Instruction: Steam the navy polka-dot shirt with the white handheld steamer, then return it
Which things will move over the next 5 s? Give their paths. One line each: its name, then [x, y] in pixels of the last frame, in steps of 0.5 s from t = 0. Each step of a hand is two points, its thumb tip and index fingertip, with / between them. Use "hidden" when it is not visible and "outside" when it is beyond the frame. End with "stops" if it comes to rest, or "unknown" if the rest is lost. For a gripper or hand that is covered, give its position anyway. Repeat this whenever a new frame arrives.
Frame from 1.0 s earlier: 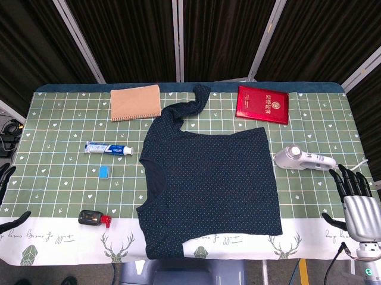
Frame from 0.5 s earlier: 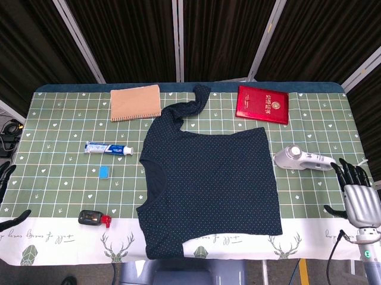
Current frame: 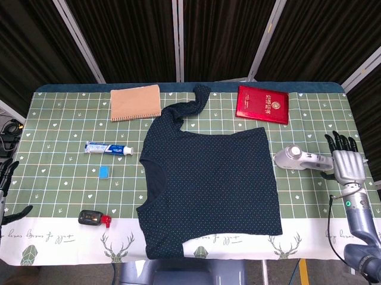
white handheld steamer: [303, 159] [303, 159] [303, 159] [303, 158] [298, 153] [260, 157] [216, 177] [208, 188] [224, 186] [247, 185] [238, 191]
right robot hand: [321, 173]/[326, 135] [313, 167]/[315, 135] [309, 164]/[311, 134] [309, 163]/[310, 141] [303, 157]/[304, 141] [268, 160]/[263, 144] [225, 176]/[213, 162] [214, 186]/[203, 173] [231, 185]/[219, 173] [254, 184]/[243, 171] [244, 189]/[232, 177]

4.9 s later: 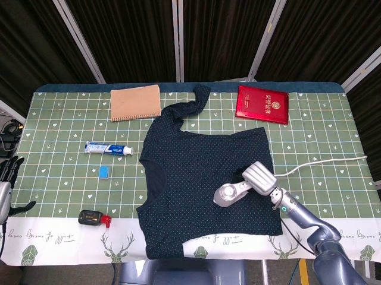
white handheld steamer: [240, 189] [228, 195] [242, 189] [254, 185] [241, 196] [237, 202] [263, 195] [277, 176] [293, 157] [300, 153] [297, 158]
right robot hand: [246, 188]/[235, 176] [235, 193]/[223, 180] [249, 188]/[237, 174] [262, 185]/[250, 172] [249, 195]/[236, 182] [244, 201]/[232, 188] [271, 196]/[259, 182] [285, 178]/[277, 162] [299, 160]/[296, 143] [303, 157]/[303, 129] [301, 166]/[298, 131]

